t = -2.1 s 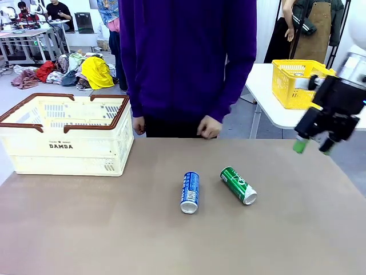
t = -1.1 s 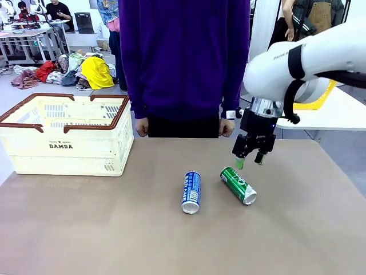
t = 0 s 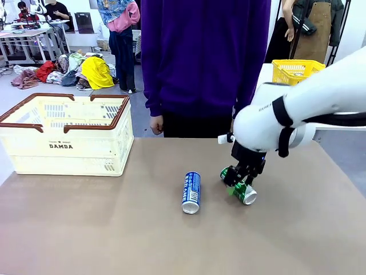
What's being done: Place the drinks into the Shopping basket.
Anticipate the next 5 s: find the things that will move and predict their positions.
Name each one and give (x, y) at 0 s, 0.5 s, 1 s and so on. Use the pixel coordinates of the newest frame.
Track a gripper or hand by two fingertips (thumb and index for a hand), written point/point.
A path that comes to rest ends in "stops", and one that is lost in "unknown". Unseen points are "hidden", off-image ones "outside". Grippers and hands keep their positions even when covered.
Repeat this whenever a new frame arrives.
green drink can: (238, 186) (238, 186) (238, 185) (238, 184) (241, 176) (252, 154) (219, 160) (186, 167) (159, 173) (158, 177) (156, 181)
hand on the left: (161, 131)/(158, 133) (159, 131)/(155, 133) (155, 132)/(152, 134) (153, 132)/(150, 135) (152, 134)/(149, 136) (150, 135)/(147, 137) outside outside outside outside outside
hand on the right: (231, 132)/(234, 135) (230, 134)/(234, 135) (225, 135)/(229, 136) (222, 135)/(226, 137) (221, 136)/(225, 137) (220, 136)/(225, 137) stops
robot's right gripper: (250, 183)/(231, 190) (247, 189)/(229, 197) (243, 192)/(231, 198) (241, 193)/(233, 197) (244, 187)/(235, 191) (254, 166)/(244, 169) (249, 171)/(239, 174) (197, 171)/(185, 172) (159, 184)/(147, 185) (161, 189)/(149, 191) (161, 189)/(150, 191)

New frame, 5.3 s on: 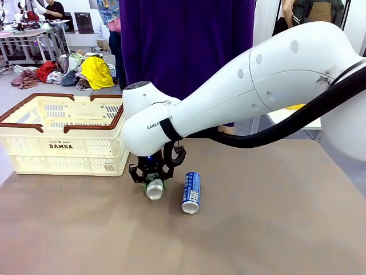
robot's left gripper: outside outside outside outside outside outside outside (17, 51)/(8, 79) (115, 94)/(86, 99) (138, 134)/(111, 127) (137, 130)/(109, 124)
robot's right gripper: (164, 188)/(148, 189) (171, 181)/(145, 184) (190, 156)/(162, 157) (250, 143)/(221, 137) (329, 147)/(324, 115) outside stops

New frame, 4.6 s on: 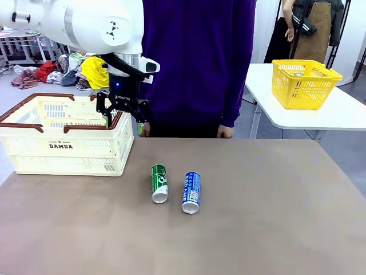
green drink can: (160, 183) (160, 183) (160, 183) (160, 183) (160, 183) (160, 183) (160, 183) (159, 172) (158, 154) (158, 140) (160, 142)
robot's left gripper: (138, 134)/(111, 127) (138, 130)/(111, 124) (169, 151)/(139, 150) (167, 170)/(139, 175) (171, 181)/(145, 184) (174, 183)/(149, 186) (167, 185)/(152, 186) (167, 184)/(152, 185) (176, 149)/(157, 148) (171, 143)/(150, 141) (172, 145)/(153, 144)

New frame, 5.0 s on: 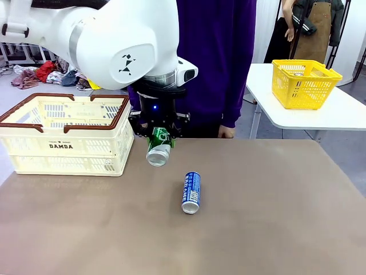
green drink can: (160, 142) (125, 105) (93, 88) (89, 103) (89, 104) (97, 117) (98, 133) (98, 144) (100, 149) (103, 152) (105, 154)
robot's left gripper: (172, 145)/(153, 144) (141, 106)/(123, 107) (102, 90)/(86, 92) (99, 105)/(84, 108) (99, 107)/(84, 109) (106, 119)/(92, 121) (108, 132)/(94, 133) (108, 141)/(94, 142) (109, 144)/(95, 144) (112, 140)/(92, 140) (113, 135)/(91, 136)

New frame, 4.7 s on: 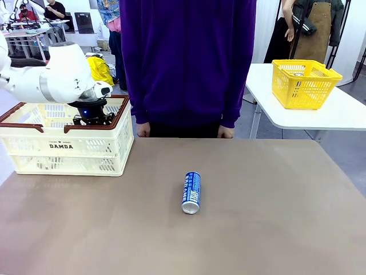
hand on the left: (148, 136)/(144, 137) (148, 136)/(145, 137) (148, 136)/(145, 137) (148, 135)/(145, 137) (148, 135)/(145, 137) (149, 135)/(146, 137) (150, 135)/(147, 137) (151, 135)/(148, 137) (166, 137)/(162, 140) (174, 136)/(170, 140) outside
hand on the right: (219, 137)/(224, 137) (220, 137)/(225, 137) (220, 137)/(225, 137) (219, 136)/(224, 137) (219, 136)/(224, 137) (220, 136)/(224, 137) (220, 136)/(225, 137) (221, 137)/(225, 137) (228, 115)/(232, 118) (288, 54)/(297, 52) (294, 73)/(303, 72)
robot's left gripper: (113, 138)/(91, 139) (111, 128)/(89, 129) (102, 88)/(80, 94) (36, 62)/(29, 85) outside outside outside outside (7, 60)/(1, 88) (109, 85)/(85, 101) (184, 151)/(155, 153)

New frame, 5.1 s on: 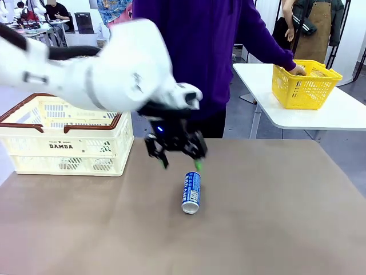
blue drink can: (298, 85) (276, 95) (253, 105) (237, 118) (242, 141) (247, 165) (252, 183) stops
hand on the right: (295, 77)/(304, 76) (272, 87)/(281, 87) (249, 97)/(259, 98) (232, 109)/(242, 112) (236, 132)/(246, 137) (239, 154)/(251, 162) (241, 170)/(261, 182) (237, 156)/(249, 164) (232, 142)/(238, 145) (226, 137)/(231, 137) (225, 137)/(230, 137)
robot's left gripper: (196, 165)/(167, 164) (205, 180)/(177, 175) (204, 182)/(177, 177) (200, 182)/(173, 181) (141, 134)/(113, 144) (4, 115)/outside (13, 116)/outside (74, 120)/(48, 139) (151, 139)/(120, 146) (184, 156)/(154, 158) (199, 186)/(171, 185)

